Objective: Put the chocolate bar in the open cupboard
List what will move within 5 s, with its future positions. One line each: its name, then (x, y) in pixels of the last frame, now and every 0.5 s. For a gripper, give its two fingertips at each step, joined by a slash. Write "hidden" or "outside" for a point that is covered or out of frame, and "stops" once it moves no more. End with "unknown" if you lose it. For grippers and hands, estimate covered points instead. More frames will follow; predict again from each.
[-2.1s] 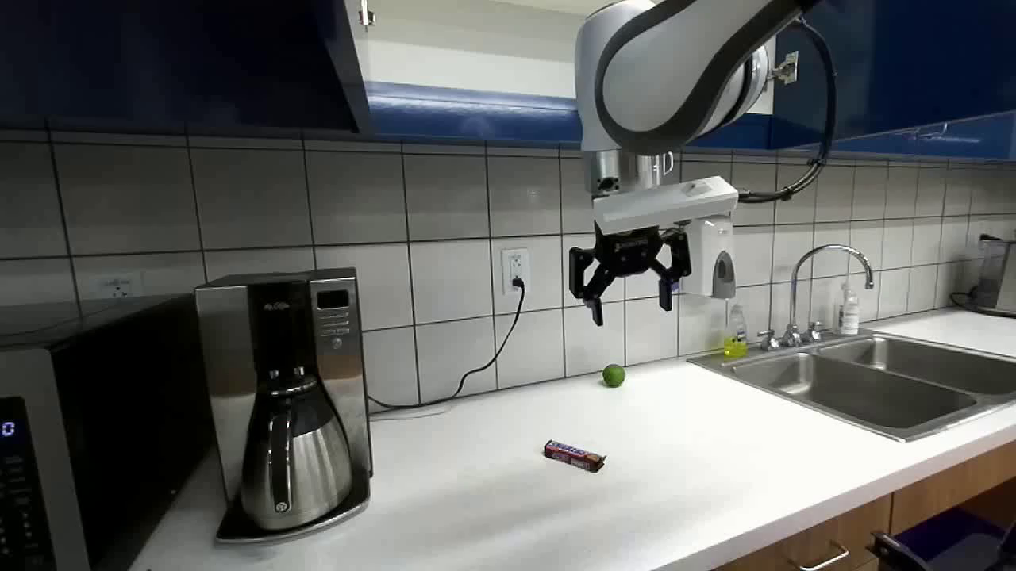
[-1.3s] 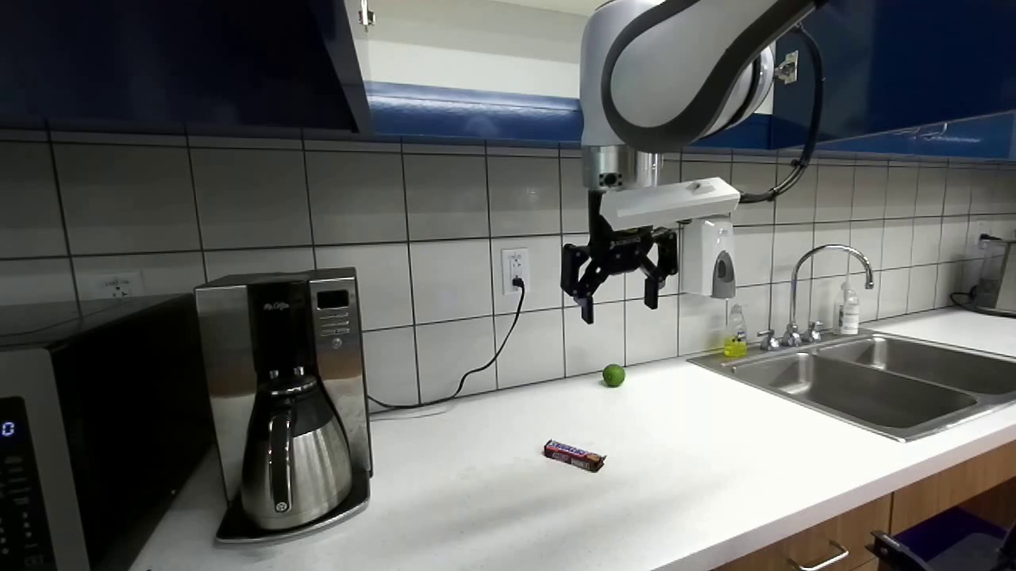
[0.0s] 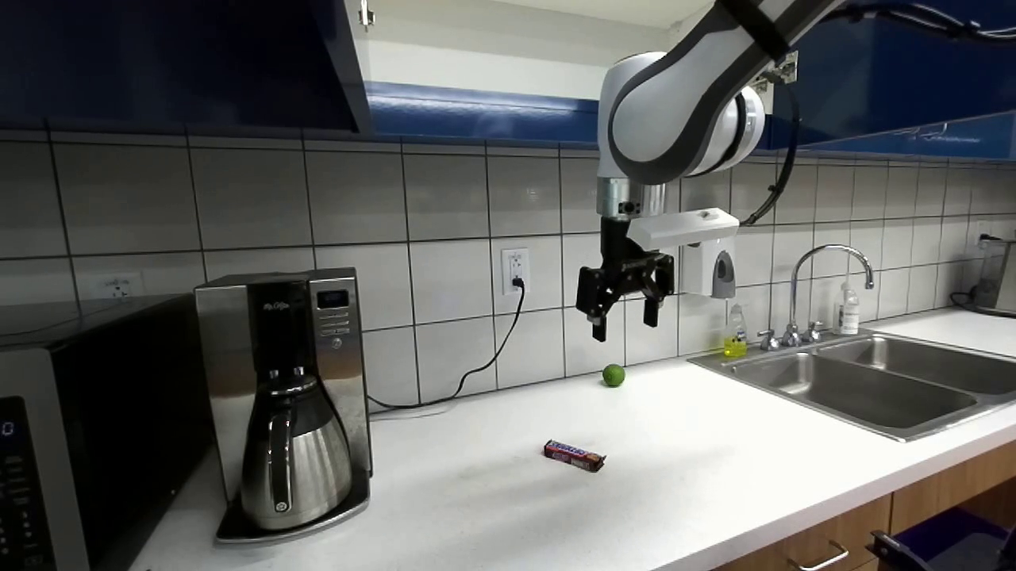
gripper: (646, 324)/(602, 339) (642, 336)/(598, 350) (632, 349)/(589, 362) (616, 363)/(577, 376) (614, 382)/(576, 395) (602, 395)/(567, 411) (592, 418)/(560, 436) (583, 432)/(552, 450) (583, 438)/(553, 457) stops

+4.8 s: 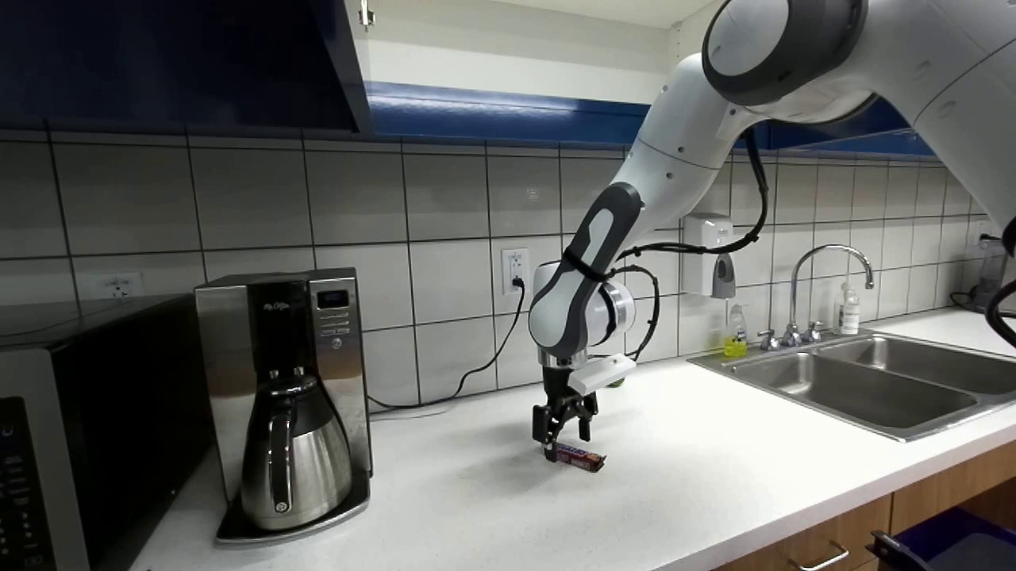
brown wrapped chocolate bar: (575, 455) (575, 455) (574, 456) (572, 456) (571, 457) (567, 441) (571, 436) (585, 433) (605, 421) (617, 381) (630, 341)
gripper: (582, 440)/(554, 460) (581, 439)/(556, 460) (577, 444)/(560, 461) (572, 455)/(566, 461) (570, 453)/(564, 459) (565, 438)/(559, 444) (569, 433)/(562, 439) (585, 430)/(576, 435) (604, 421)/(595, 426) (617, 392)/(607, 397) (631, 347)/(620, 351)

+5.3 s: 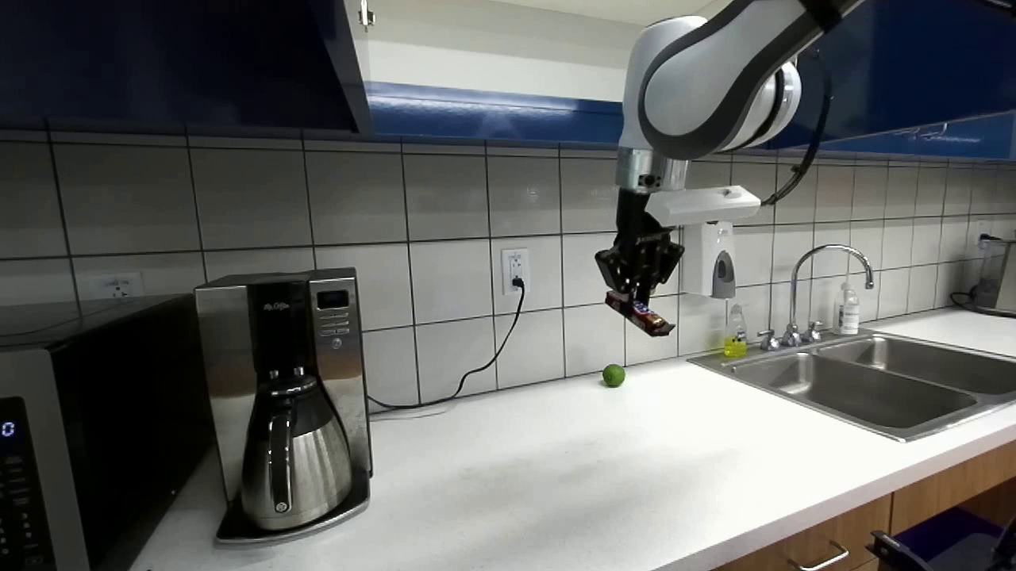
brown wrapped chocolate bar: (638, 314) (640, 237) (641, 157) (644, 103) (647, 53) (625, 48) (596, 58) (579, 65) (574, 75) (572, 86) (571, 94)
gripper: (638, 311)/(626, 314) (641, 236)/(628, 238) (644, 153)/(629, 153) (659, 82)/(643, 82) (657, 39)/(641, 39) (629, 44)/(615, 45) (600, 56)/(587, 57) (582, 62)/(570, 62) (578, 70)/(566, 70) (574, 81)/(562, 81) (575, 88)/(556, 88)

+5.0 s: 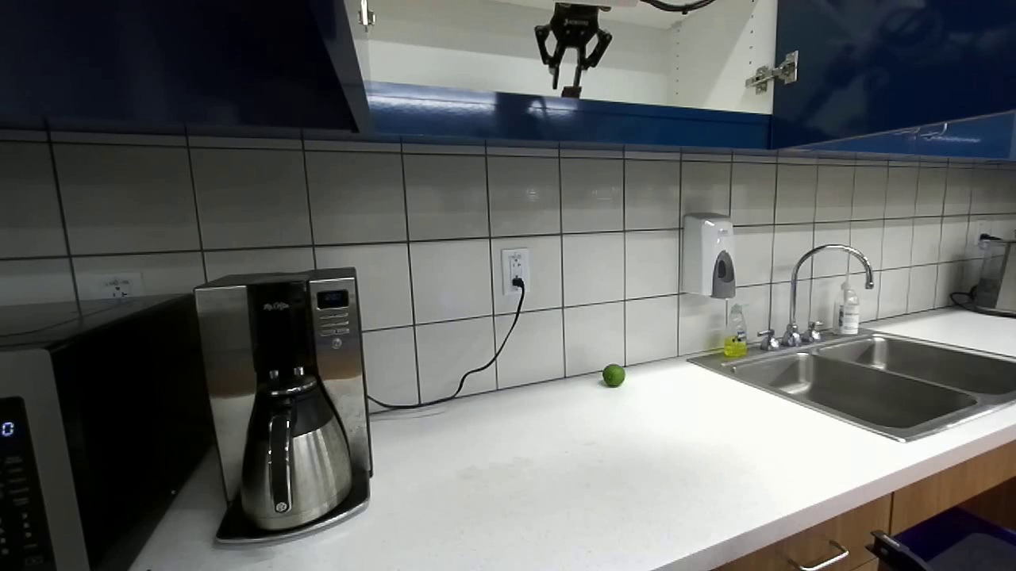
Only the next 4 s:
gripper: (575, 88)/(556, 88) (588, 89)/(546, 87) (588, 87)/(545, 85) (591, 73)/(546, 70) (601, 61)/(553, 59) (616, 52)/(566, 50) (653, 77)/(599, 76) (680, 147)/(624, 147) (694, 234)/(639, 240)

